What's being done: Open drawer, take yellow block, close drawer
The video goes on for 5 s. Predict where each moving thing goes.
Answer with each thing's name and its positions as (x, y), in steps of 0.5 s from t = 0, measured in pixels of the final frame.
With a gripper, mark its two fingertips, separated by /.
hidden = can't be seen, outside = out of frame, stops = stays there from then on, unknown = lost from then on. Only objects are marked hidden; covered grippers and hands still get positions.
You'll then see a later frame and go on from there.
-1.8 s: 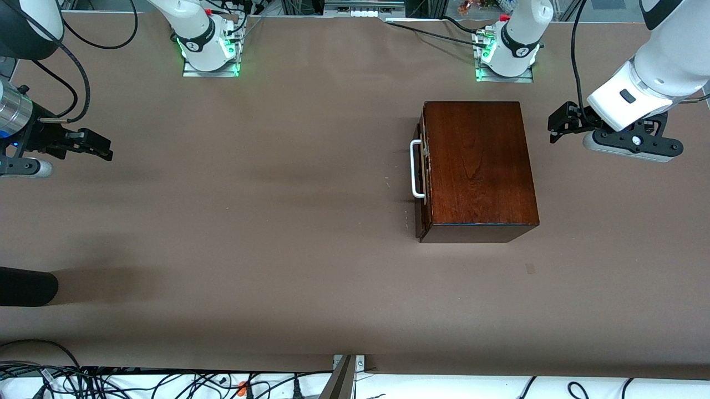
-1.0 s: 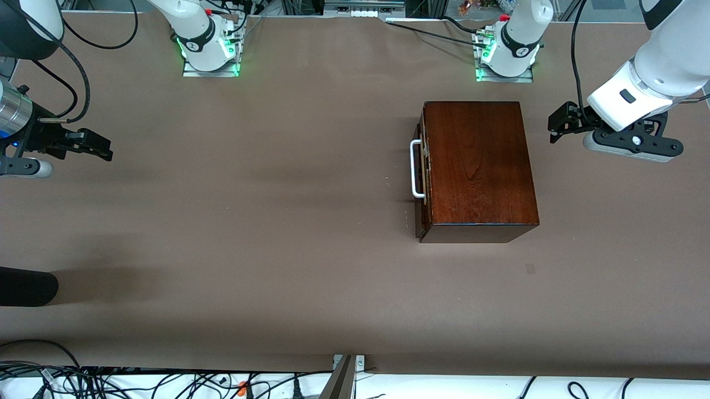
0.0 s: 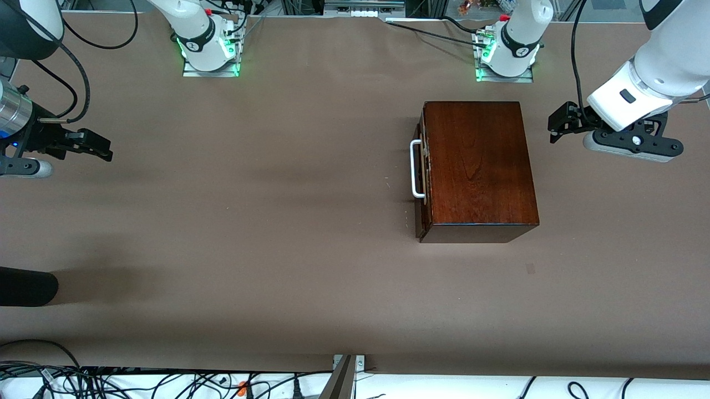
robot's left gripper: (554, 139)/(599, 147) (546, 132)/(591, 141) (530, 123)/(575, 134) (452, 131)/(491, 142) (387, 147)/(422, 153) (385, 159)/(417, 163) (389, 170)/(420, 174) (386, 170)/(416, 174) (384, 166)/(414, 169) stops

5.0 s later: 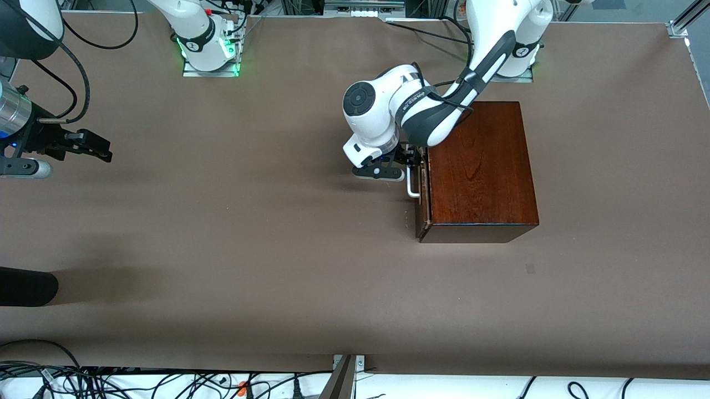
wooden drawer with white handle: (457, 170) (444, 170) (431, 170) (420, 170) stops
robot's left gripper: (381, 164)/(411, 166) (365, 164)/(395, 166) (353, 164)/(384, 166) (341, 163)/(371, 166) (337, 162)/(367, 165) (341, 157)/(372, 159) (384, 147)/(421, 150) (466, 152)/(508, 160) (539, 151)/(584, 161) (567, 130)/(614, 136) (569, 130)/(616, 136)
robot's right gripper: (65, 156)/(108, 158) (65, 156)/(108, 158) (65, 156)/(108, 158) (64, 157)/(107, 159) (62, 156)/(105, 158) (59, 156)/(103, 158) (66, 155)/(109, 158) (130, 147)/(166, 160) (247, 119)/(268, 148) (348, 115)/(353, 148) (395, 127)/(395, 157)

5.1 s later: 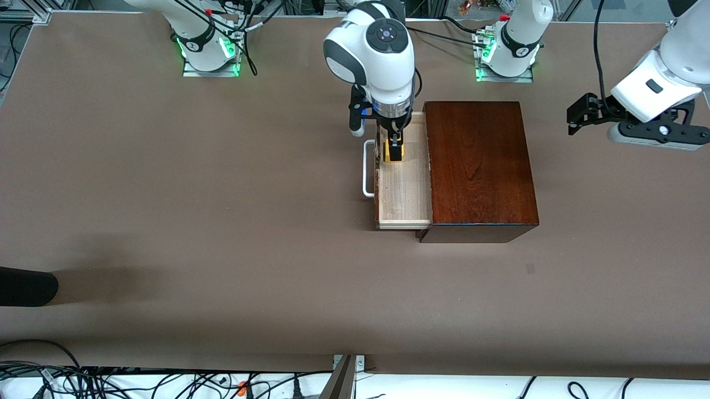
yellow block: (394, 150) (394, 150) (394, 150) (393, 149) (385, 141) (325, 150) (220, 180) (177, 211) (137, 242) (133, 251) (132, 253)
robot's left gripper: (572, 130)/(619, 136) (579, 131)/(626, 136) (579, 131)/(626, 136) (579, 131)/(626, 135) (578, 131)/(625, 135) (578, 131)/(625, 135) (574, 130)/(621, 135) (572, 127)/(619, 134) (572, 127)/(619, 134) (571, 125)/(617, 132) (508, 118)/(547, 133)
robot's right gripper: (397, 129)/(397, 158) (396, 130)/(397, 158) (394, 132)/(395, 160) (394, 143)/(395, 159) (388, 136)/(389, 153) (323, 138)/(329, 158) (206, 175)/(222, 190) (111, 209)/(132, 213) (121, 241)/(139, 242) (124, 250)/(142, 250) (120, 252)/(138, 251)

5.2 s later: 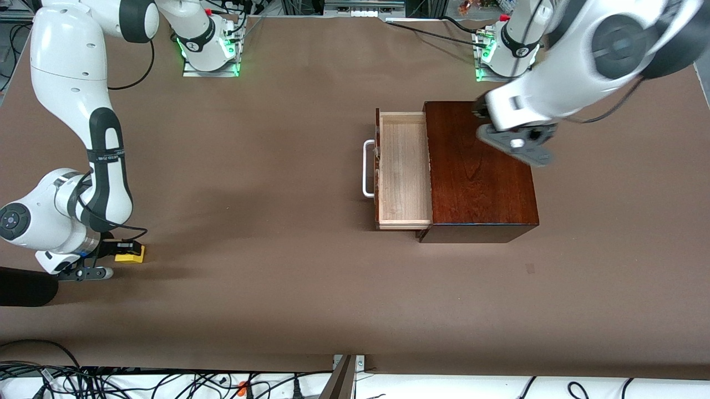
wooden drawer with white handle: (415, 170) (415, 170) (415, 170) (414, 170) (416, 170) (423, 170) (450, 170) (459, 170) stops
robot's left gripper: (481, 119)/(518, 137) (414, 123)/(437, 153) (369, 138)/(374, 172) (349, 138)/(347, 169) (360, 146)/(355, 175) (366, 145)/(363, 175) (394, 156)/(395, 187) (405, 157)/(406, 189) (407, 158)/(408, 189) (419, 133)/(424, 169) (489, 134)/(513, 170)
robot's right gripper: (120, 252)/(138, 252) (119, 254)/(136, 253) (121, 255)/(140, 255) (108, 252)/(138, 251) (70, 207)/(104, 211) (52, 171)/(93, 174) (70, 153)/(110, 157) (63, 143)/(104, 148) (61, 143)/(102, 148) (58, 143)/(99, 149) (54, 146)/(95, 152)

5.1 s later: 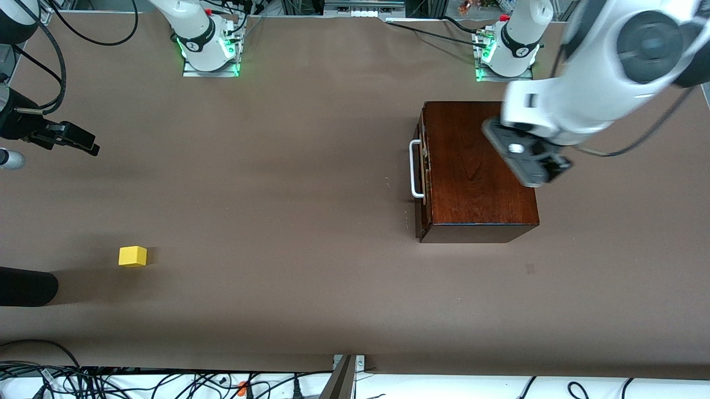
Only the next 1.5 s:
robot's left gripper: (503, 136)/(529, 171) (556, 137)/(603, 151) (583, 139)/(629, 142) (573, 133)/(618, 136)

